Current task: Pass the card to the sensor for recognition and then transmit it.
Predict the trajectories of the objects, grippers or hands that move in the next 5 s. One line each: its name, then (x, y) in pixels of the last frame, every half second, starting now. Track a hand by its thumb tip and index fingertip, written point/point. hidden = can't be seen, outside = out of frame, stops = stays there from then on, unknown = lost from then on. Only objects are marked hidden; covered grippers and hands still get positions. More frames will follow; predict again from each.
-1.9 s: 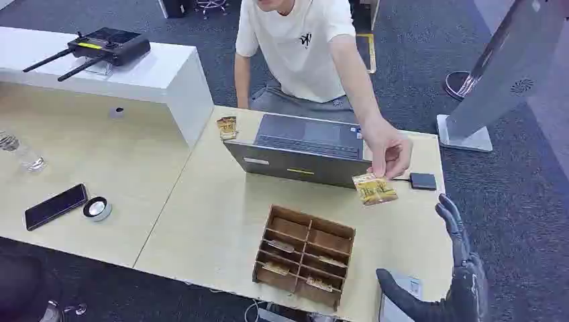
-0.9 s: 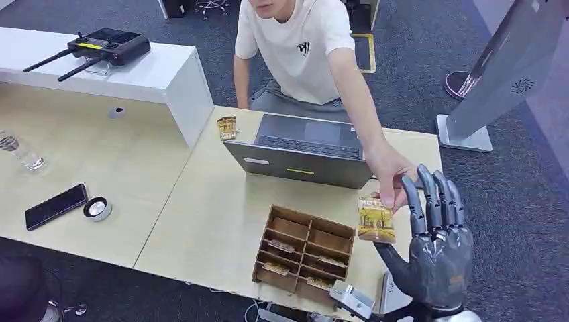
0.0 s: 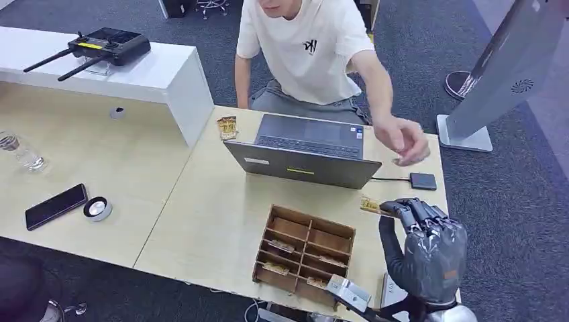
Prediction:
yellow printed card: (380, 208) (394, 208) (426, 216) (446, 245) (422, 275) (385, 301) (377, 308) (381, 307) (392, 301) stops
robot hand: (386, 216)/(381, 206) (398, 213)/(395, 205) (436, 223)/(435, 215) (457, 253)/(459, 245) (432, 280)/(440, 276) (395, 306)/(402, 298) (386, 314)/(392, 305) (389, 313)/(395, 304) (398, 307)/(405, 297) (401, 303)/(410, 294) (400, 304)/(409, 294)
human hand on the left: outside (290, 95)/(298, 103) (321, 108)/(318, 125) (328, 111)/(325, 130) (287, 109)/(280, 120) (268, 122)/(259, 125) (320, 114)/(319, 128) (322, 111)/(321, 130) (323, 111)/(323, 131) (323, 110)/(325, 128) (323, 106)/(325, 122)
human hand on the right: (399, 149)/(400, 164) (380, 145)/(388, 151) (375, 157)/(385, 165) (373, 159)/(384, 168) stops

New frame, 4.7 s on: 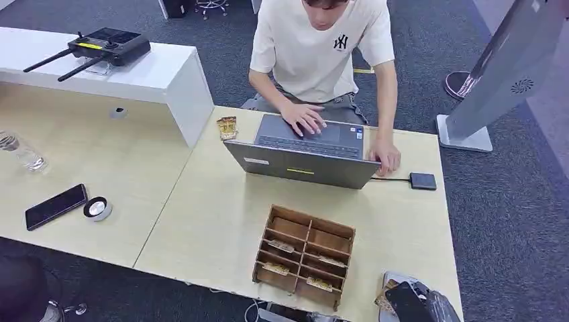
yellow printed card: (395, 298) (396, 299) (397, 301) (397, 302) (397, 302) (397, 302) (397, 302) (397, 302) (398, 299) (398, 295) (401, 280)
robot hand: (400, 303)/(409, 294) (400, 304)/(409, 294) (401, 305)/(410, 295) (401, 306)/(410, 296) (401, 306)/(410, 296) (401, 306)/(410, 296) (401, 306)/(410, 296) (401, 306)/(410, 296) (402, 304)/(410, 294) (403, 300)/(411, 290) (406, 285)/(414, 275)
human hand on the left: (323, 109)/(325, 126) (323, 104)/(325, 119) (323, 100)/(325, 112) (324, 96)/(325, 107) outside outside outside (321, 91)/(321, 110) (322, 98)/(321, 117) (325, 109)/(321, 128) (325, 111)/(323, 130)

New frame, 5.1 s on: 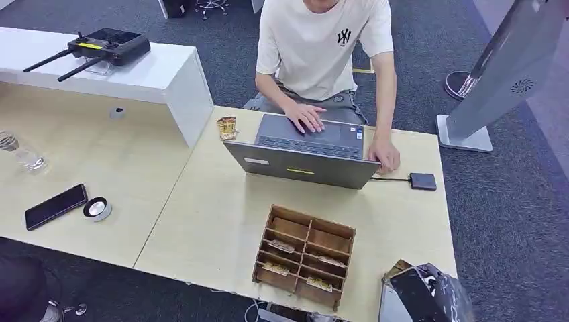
yellow printed card: (402, 277) (407, 265) (413, 253) (406, 247) (388, 237) (368, 195) (364, 149) (357, 144) (348, 145) hidden (395, 168)
robot hand: (406, 281)/(415, 271) (414, 270)/(420, 259) (422, 258)/(425, 248) (417, 252)/(416, 241) (401, 241)/(397, 230) (380, 197)/(377, 185) (372, 151)/(373, 139) (364, 148)/(368, 127) (351, 156)/(360, 119) (338, 180)/(371, 110) (341, 200)/(392, 134)
human hand on the right: (371, 159)/(383, 172) (371, 159)/(384, 172) (372, 159)/(385, 172) (372, 159)/(385, 172) (373, 160)/(386, 172) (379, 158)/(392, 166) (360, 129)/(382, 138) (356, 130)/(370, 140) (359, 142)/(366, 148) (389, 148)/(399, 158) (388, 161)/(396, 169)

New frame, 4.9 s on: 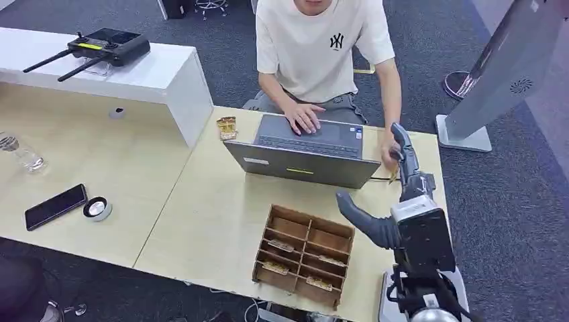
yellow printed card: (395, 168) (394, 167) (393, 166) (391, 164) (387, 162) (383, 159) (384, 162) (384, 164) (383, 164) (380, 162) (378, 160)
robot hand: (340, 195)/(395, 125) (344, 223)/(379, 168) (347, 250)/(363, 211) (346, 266)/(350, 240) (339, 264)/(342, 249) (331, 262)/(333, 257) (331, 263)/(331, 255) (331, 265)/(329, 252) stops
human hand on the left: (324, 110)/(319, 129) (324, 111)/(320, 129) (324, 111)/(320, 129) (323, 110)/(319, 127) (318, 105)/(316, 123) (314, 101)/(314, 118) (304, 109)/(301, 124) (295, 117)/(288, 129) (288, 122)/(279, 132) (284, 121)/(276, 132) (291, 124)/(283, 134)
human hand on the right: (389, 161)/(396, 169) (388, 162)/(395, 169) (387, 162)/(395, 168) (385, 161)/(393, 167) (382, 158)/(390, 165) (378, 155)/(387, 163) (379, 156)/(388, 164) (381, 158)/(389, 165) (379, 159)/(388, 165) (374, 157)/(384, 165) (373, 156)/(383, 165)

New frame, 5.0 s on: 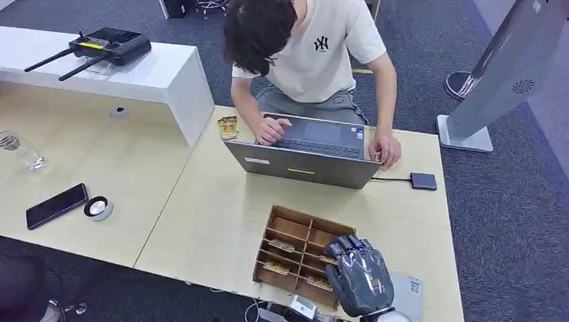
yellow printed card: (331, 262) (331, 262) (331, 262) (332, 262) (333, 262) (334, 262) (343, 253) (358, 238) (360, 227) (362, 217) (364, 207)
robot hand: (330, 267)/(325, 253) (331, 268)/(327, 255) (333, 269)/(329, 257) (334, 268)/(331, 257) (336, 267)/(334, 257) (338, 266)/(336, 257) (346, 257)/(346, 247) (365, 253)/(359, 239) (369, 243)/(363, 229) (373, 232)/(366, 219) (376, 222)/(370, 208)
human hand on the left: (291, 124)/(283, 134) (287, 125)/(280, 135) (284, 125)/(276, 136) (280, 85)/(274, 91) (276, 44)/(271, 45) (273, 4)/(268, 0) (269, 9)/(261, 0) (267, 11)/(258, 0) (266, 46)/(258, 42) (264, 81)/(258, 84) (263, 116)/(259, 126)

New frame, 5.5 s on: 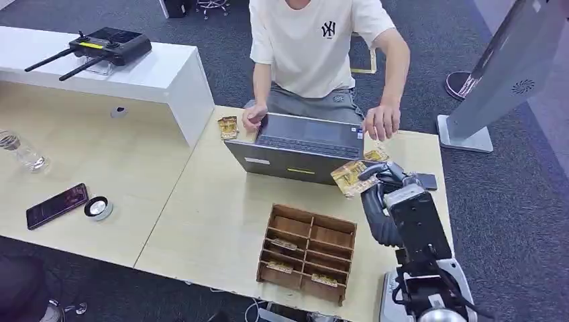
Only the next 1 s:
yellow printed card: (355, 178) (359, 149) (357, 133)
robot hand: (368, 189)/(360, 177) (371, 157)/(363, 145) (366, 148)/(373, 123)
human hand on the right: (365, 130)/(373, 139) (352, 128)/(370, 134) (353, 125)/(369, 125)

